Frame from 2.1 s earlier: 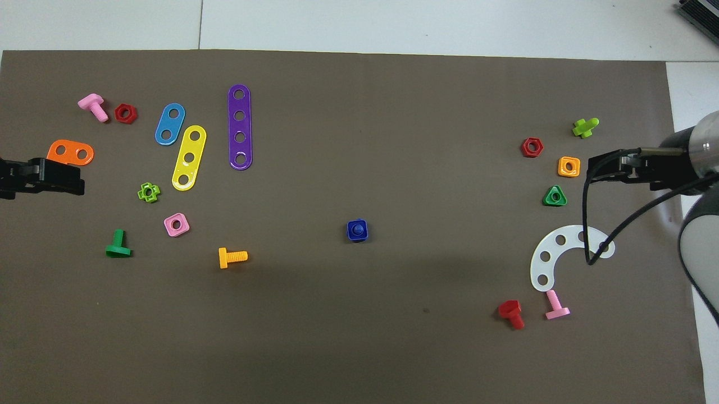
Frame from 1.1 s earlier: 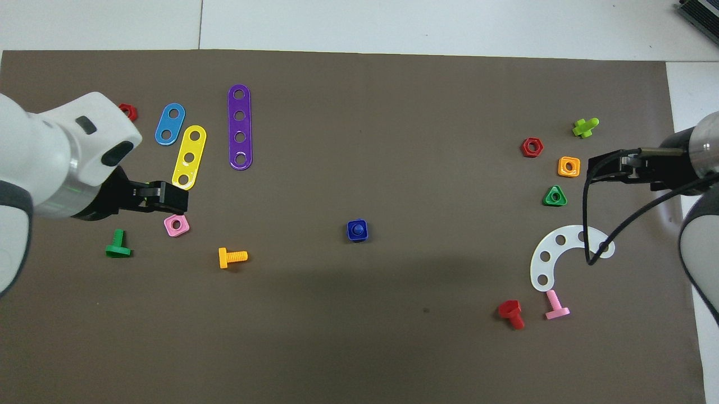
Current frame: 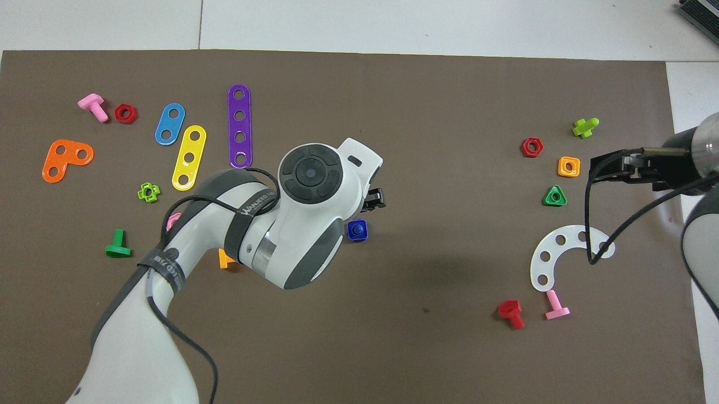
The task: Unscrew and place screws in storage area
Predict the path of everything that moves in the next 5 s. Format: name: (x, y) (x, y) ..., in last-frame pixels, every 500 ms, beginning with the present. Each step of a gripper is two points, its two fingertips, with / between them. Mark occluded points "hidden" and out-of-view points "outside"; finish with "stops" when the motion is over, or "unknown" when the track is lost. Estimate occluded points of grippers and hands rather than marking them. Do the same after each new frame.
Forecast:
blue square nut: (357, 230) hidden hidden hidden hidden (254, 173) (238, 189) (230, 203) stops
robot's left gripper: (373, 207)/(335, 214) (372, 221)/(339, 224) (369, 224)/(344, 226) (367, 226)/(348, 227) (368, 215)/(348, 217) (313, 177)/(291, 179) (238, 180)/(218, 178) (237, 203)/(212, 201) (205, 192)/(164, 190) (119, 194)/(70, 193) (56, 204)/outside
robot's right gripper: (654, 183)/(594, 177) (654, 183)/(594, 177) (654, 186)/(594, 179) (647, 184)/(587, 179) (641, 184)/(582, 180) (615, 183)/(557, 178) (494, 190)/(443, 184) (421, 201)/(375, 198) (395, 209)/(356, 208) (380, 214)/(348, 215) (370, 218)/(346, 220)

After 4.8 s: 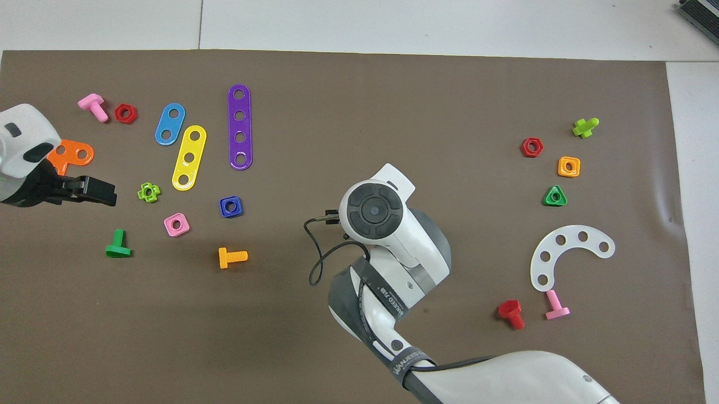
blue triangular-head screw: hidden hidden hidden hidden (471, 190) (497, 190) (524, 194) stops
robot's left gripper: (87, 202)/(31, 201) (51, 202)/outside stops
robot's right gripper: (374, 216)/(345, 218) (371, 220)/(347, 222) (369, 222)/(349, 224) (365, 218)/(357, 219) (446, 187)/(437, 187) (516, 184)/(508, 183) (535, 191)/(527, 190) (536, 192)/(518, 192) (576, 178)/(533, 174) (641, 173)/(587, 164) (679, 175)/(618, 166)

